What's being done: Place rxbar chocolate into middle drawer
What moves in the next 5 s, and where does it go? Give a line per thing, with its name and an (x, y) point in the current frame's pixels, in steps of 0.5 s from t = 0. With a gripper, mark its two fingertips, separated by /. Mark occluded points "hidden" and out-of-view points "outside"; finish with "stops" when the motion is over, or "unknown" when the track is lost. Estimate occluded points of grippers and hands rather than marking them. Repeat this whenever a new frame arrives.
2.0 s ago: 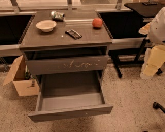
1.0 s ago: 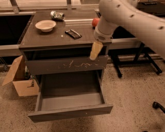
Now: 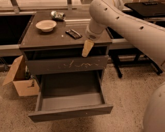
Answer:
robot gripper with yellow fingers: (84, 56)/(93, 21) (86, 53)/(97, 20) (90, 49)/(101, 20) (92, 46)/(104, 20) (93, 44)/(106, 20) (94, 44)/(106, 20) (93, 43)/(105, 20) (85, 39)/(97, 20) (77, 35)/(90, 17) (71, 36)/(86, 20) (67, 37)/(81, 23)

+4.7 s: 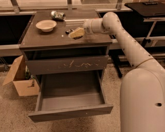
black rxbar chocolate bar: (74, 34) (74, 34) (74, 34) (74, 34) (75, 35) (73, 30) (71, 31) (70, 38) (73, 47) (72, 48) (75, 56)
robot gripper with yellow fingers: (69, 36)/(84, 21) (66, 37)/(80, 24) (67, 37)/(77, 27) (69, 35)/(75, 29) (71, 34)/(75, 30) (69, 30)/(71, 25) (67, 33)/(69, 27) (67, 40)/(69, 33) (69, 50)/(70, 42) (68, 51)/(69, 43) (72, 59)/(72, 51)

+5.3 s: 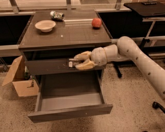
black rxbar chocolate bar: (78, 63) (84, 73) (85, 75) (85, 80) (85, 84) (83, 89) (82, 91) (79, 92) (77, 92) (77, 95) (80, 98)
robot gripper with yellow fingers: (76, 67)/(74, 58) (81, 76)/(80, 67) (82, 78)/(80, 70) (82, 83)/(81, 75) (83, 87)/(81, 80) (81, 92)/(80, 85) (80, 94)/(79, 87) (78, 94)/(76, 88) (75, 95)/(74, 89) (75, 96)/(73, 89) (76, 98)/(75, 89)

